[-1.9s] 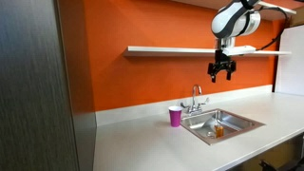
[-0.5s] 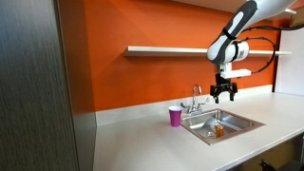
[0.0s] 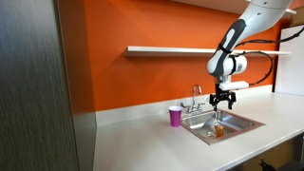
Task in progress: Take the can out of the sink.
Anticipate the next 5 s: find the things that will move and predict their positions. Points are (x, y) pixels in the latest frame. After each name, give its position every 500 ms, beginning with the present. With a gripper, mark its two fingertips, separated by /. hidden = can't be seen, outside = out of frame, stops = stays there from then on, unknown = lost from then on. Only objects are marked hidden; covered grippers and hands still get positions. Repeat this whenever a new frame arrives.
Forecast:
orange drink can: (219, 132) (219, 132) (219, 132) (219, 132) (219, 132) (219, 132) (219, 132) (219, 132) (219, 131) (219, 130) (218, 123)
gripper: (229, 109)/(216, 111) (229, 116)/(216, 118) (228, 120)/(216, 123) (228, 123)/(215, 126) (227, 125)/(215, 128) (227, 127)/(215, 130) (226, 128)/(214, 131) (226, 128)/(214, 131) (223, 130)/(215, 131) (223, 129)/(215, 131) (222, 121)/(214, 122)

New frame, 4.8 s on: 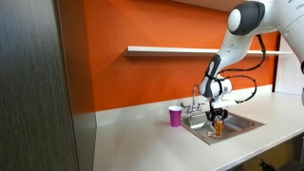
orange drink can: (219, 126) (218, 117) (213, 112) (207, 108) (199, 108) (191, 112) (184, 119) (181, 127) (181, 131) stops
gripper: (222, 125)/(214, 126) (222, 115)/(214, 117) (219, 109)/(211, 111) (210, 106)/(203, 108) (201, 105)/(195, 108) (192, 108)/(186, 111) (185, 113)/(180, 117) (182, 122)/(177, 126) (183, 126)/(177, 130) stops

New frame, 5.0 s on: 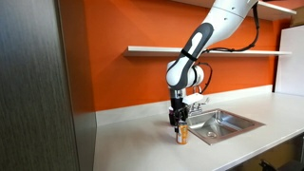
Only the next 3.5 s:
gripper: (183, 127)/(178, 132) (184, 125)/(176, 131) (183, 122)/(176, 128) (183, 117)/(175, 123) (185, 109)/(177, 115) (192, 104)/(184, 108) (208, 102)/(198, 106) (218, 102)/(207, 106)

